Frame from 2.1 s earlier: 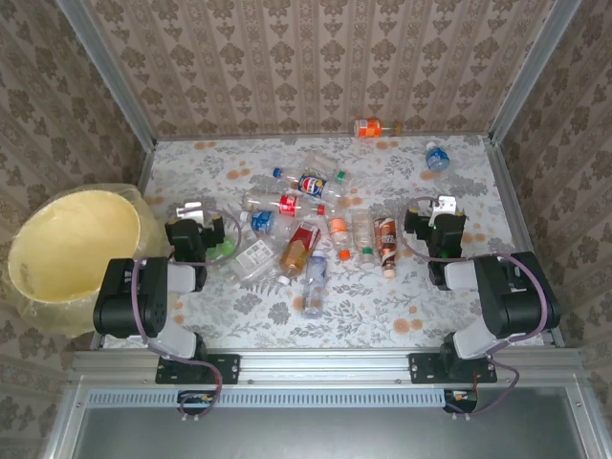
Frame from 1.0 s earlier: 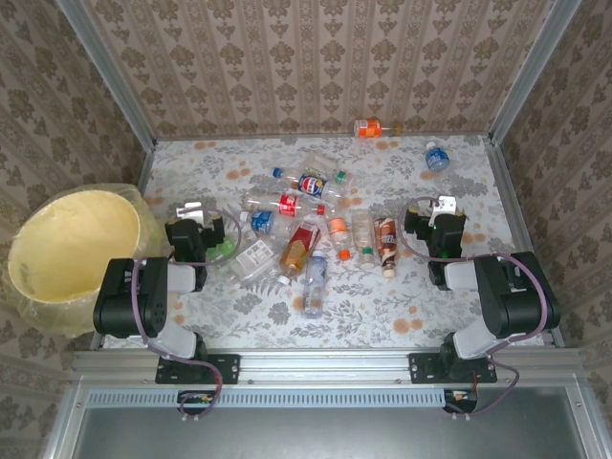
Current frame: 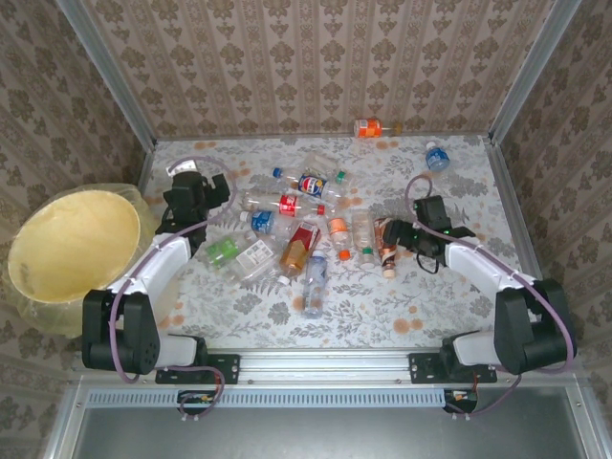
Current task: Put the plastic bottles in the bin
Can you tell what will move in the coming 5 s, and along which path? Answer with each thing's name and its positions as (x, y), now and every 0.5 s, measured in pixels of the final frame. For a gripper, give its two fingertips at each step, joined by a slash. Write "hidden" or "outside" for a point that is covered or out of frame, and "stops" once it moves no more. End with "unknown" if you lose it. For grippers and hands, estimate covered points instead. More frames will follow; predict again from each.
brown coffee bottle: (385, 245) (390, 243) (390, 231) (389, 217) (366, 210) (338, 204) (310, 198) (285, 197) hidden (102, 196) (124, 222)
robot's left gripper: (180, 187)/(213, 175) (185, 190)/(217, 175) (196, 191)/(224, 175) (230, 194)/(256, 180) (304, 197)/(324, 196) (316, 194)/(332, 192) (312, 194)/(325, 192) (268, 176)/(287, 174) (162, 155)/(190, 151) (73, 211)/(99, 196) (96, 218)/(115, 200)
robot's right gripper: (392, 230)/(419, 238) (390, 255)/(408, 260) (395, 262)/(409, 264) (391, 245)/(402, 248) (330, 217)/(339, 216) (308, 223)/(315, 220) (303, 228)/(323, 219) (340, 200)/(370, 196) (369, 189)/(400, 194) stops

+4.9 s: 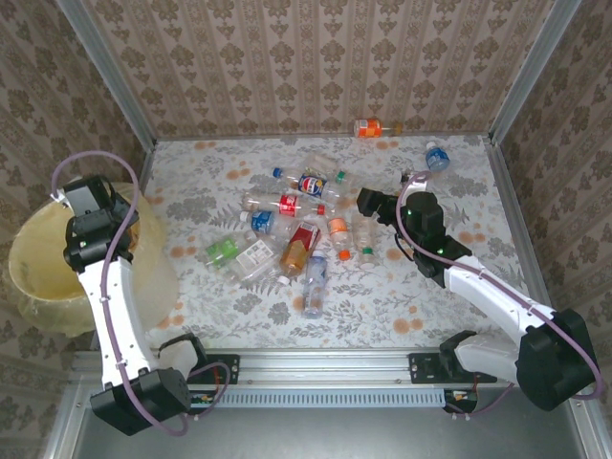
brown coffee bottle: (121, 223) (134, 220) (135, 234) hidden hidden hidden hidden hidden hidden hidden hidden
clear square bottle with green cap: (363, 236) (363, 236) (363, 236) (364, 236) (364, 236) (364, 235) (373, 224) (372, 204) (358, 193) (346, 190) (337, 188)
yellow bin with plastic liner: (91, 258) (104, 249) stops
robot's left gripper: (93, 222)/(112, 205) (102, 207)/(122, 184) (98, 212)/(125, 182) (104, 200)/(133, 172) (199, 163)/(227, 154) (235, 163)/(263, 156) (270, 168)/(299, 162) (320, 183)/(343, 177) (339, 182)/(359, 177) (336, 180)/(357, 176) (336, 182)/(351, 179)
robot's right gripper: (368, 185)/(399, 190) (368, 188)/(399, 194) (373, 211)/(405, 218) (363, 241)/(388, 245) (361, 254)/(380, 256) (365, 254)/(381, 255) (374, 246)/(387, 247) (362, 222)/(374, 223) (341, 211)/(352, 213) (332, 211)/(342, 211) (325, 217)/(342, 214)

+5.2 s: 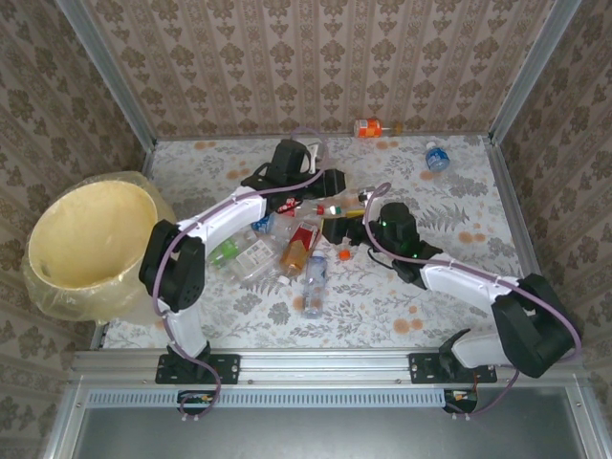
clear square bottle with green cap: (335, 188) (290, 186) (245, 178) hidden hidden hidden hidden hidden hidden hidden hidden
robot's left gripper: (331, 182)/(345, 179) (280, 166)/(297, 162) (240, 159)/(260, 158) (169, 142)/(194, 140) (77, 169)/(105, 160) (57, 216)/(80, 202) (46, 247)/(71, 230) (46, 243)/(81, 218) (86, 193)/(127, 171) (152, 155)/(185, 140) (209, 150)/(238, 140)
robot's right gripper: (323, 215)/(348, 210) (358, 205)/(389, 209) (367, 205)/(398, 214) (363, 198)/(394, 207) (360, 195)/(392, 203) (356, 193)/(387, 200) (354, 195)/(386, 200) (350, 216)/(383, 218) (337, 237)/(361, 235) (331, 237)/(353, 235) (341, 239)/(356, 238)

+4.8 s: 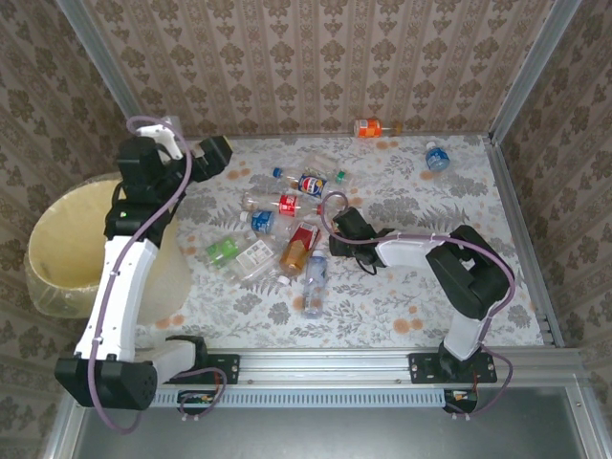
clear bottle with orange cap and label: (338, 230) (344, 225) (348, 204) (346, 189) (339, 185) (337, 185) (326, 182) (281, 174) (215, 159) hidden (106, 204)
robot's left gripper: (193, 150)/(222, 137) (242, 156)/(271, 149) (284, 166)/(311, 160) (326, 179)/(347, 177) (341, 182)/(357, 181) (344, 180)/(354, 180) (333, 178)/(345, 177) (280, 163)/(295, 162) (207, 141)/(226, 140) (110, 156)/(135, 149) (77, 199)/(99, 187)
robot's right gripper: (337, 238)/(355, 237) (343, 238)/(358, 238) (346, 218)/(361, 218) (340, 204)/(354, 202) (334, 198)/(347, 195) (326, 201)/(348, 195) (325, 201)/(354, 193) (344, 197)/(375, 201) stops

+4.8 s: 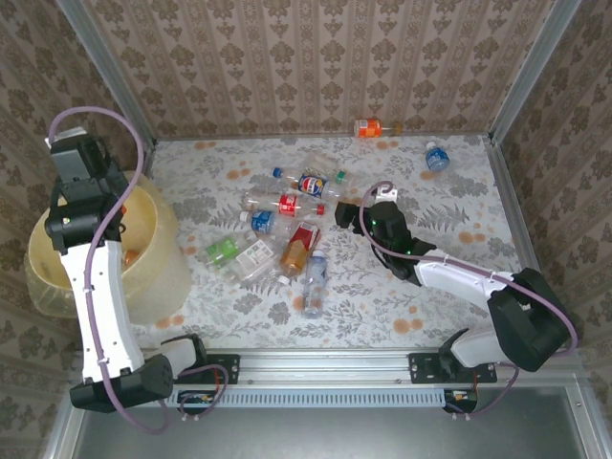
clear bottle with orange cap and label: (107, 186) (105, 229) (117, 254) hidden hidden hidden hidden hidden hidden hidden hidden
robot's left gripper: (75, 179)/(100, 168) (74, 231)/(96, 216) (82, 230)/(110, 211) (94, 208)/(134, 186) (156, 164)/(199, 158) (219, 166)/(258, 166) (233, 194)/(265, 178) (220, 229)/(244, 205) (217, 257)/(242, 233) (222, 252)/(239, 223) (215, 241)/(231, 214)
robot's right gripper: (346, 199)/(377, 204) (343, 195)/(375, 199) (342, 199)/(375, 202) (349, 200)/(380, 205) (355, 202)/(386, 208) (361, 204)/(392, 212) (362, 204)/(392, 212) (367, 208)/(397, 217) stops

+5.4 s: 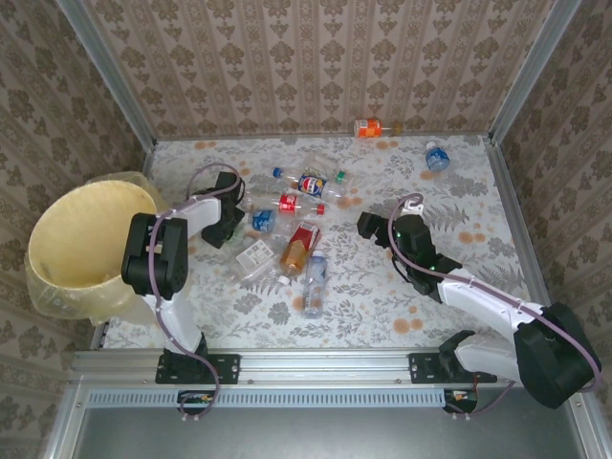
green-label bottle: (228, 232) (221, 209) (214, 186) (177, 175) (122, 198) (104, 234) (110, 252) (122, 260) hidden hidden hidden
robot's left gripper: (217, 236)/(230, 217) (213, 212)/(225, 200) (203, 179)/(218, 168) (170, 154)/(190, 144) (91, 184)/(112, 168) (66, 233)/(85, 214) (57, 264)/(82, 230) (70, 252)/(96, 213) (129, 184)/(163, 160) (184, 162)/(215, 147) (192, 166)/(222, 152)
robot's right gripper: (369, 210)/(399, 219) (371, 212)/(401, 220) (365, 214)/(396, 218) (358, 212)/(389, 216) (350, 208)/(379, 210) (344, 207)/(374, 208) (344, 206)/(374, 207) (346, 205)/(375, 207) (365, 195)/(396, 200) (408, 175)/(439, 182) (428, 161)/(460, 163)

